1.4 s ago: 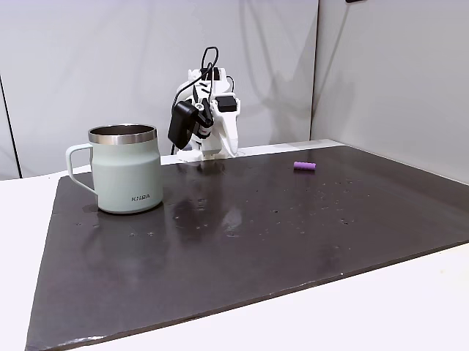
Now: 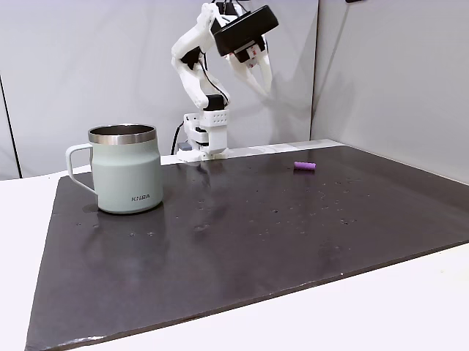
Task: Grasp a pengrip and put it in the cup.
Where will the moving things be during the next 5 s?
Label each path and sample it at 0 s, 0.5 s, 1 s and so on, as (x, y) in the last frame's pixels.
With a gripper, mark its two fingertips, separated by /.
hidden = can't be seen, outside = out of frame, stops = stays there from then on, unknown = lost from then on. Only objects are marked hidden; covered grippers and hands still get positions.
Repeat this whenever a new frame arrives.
purple pen grip: (305, 166) (305, 166) (305, 166) (305, 166) (305, 166) (305, 166) (303, 167) (303, 166) (271, 131) (205, 97) (152, 75)
white robot gripper: (266, 96)/(268, 92) (279, 109)/(284, 105) (293, 122)/(300, 118) (303, 147)/(309, 140) (303, 165)/(308, 156) (303, 172)/(308, 163) (306, 173)/(307, 167) (305, 172)/(307, 167) (271, 136)/(278, 132) (201, 102)/(211, 99) (145, 75)/(154, 73)

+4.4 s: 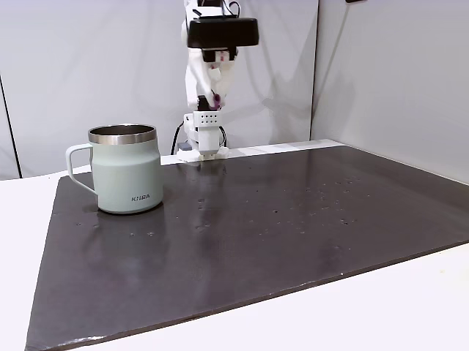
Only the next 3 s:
purple pen grip: (216, 101) (162, 79) (132, 74) (126, 90) hidden hidden hidden
white robot gripper: (213, 107)/(222, 105) (156, 81)/(165, 78) (125, 75)/(133, 73) (118, 90)/(126, 88) (118, 95)/(139, 93) (118, 95)/(152, 93) (118, 93)/(152, 90)

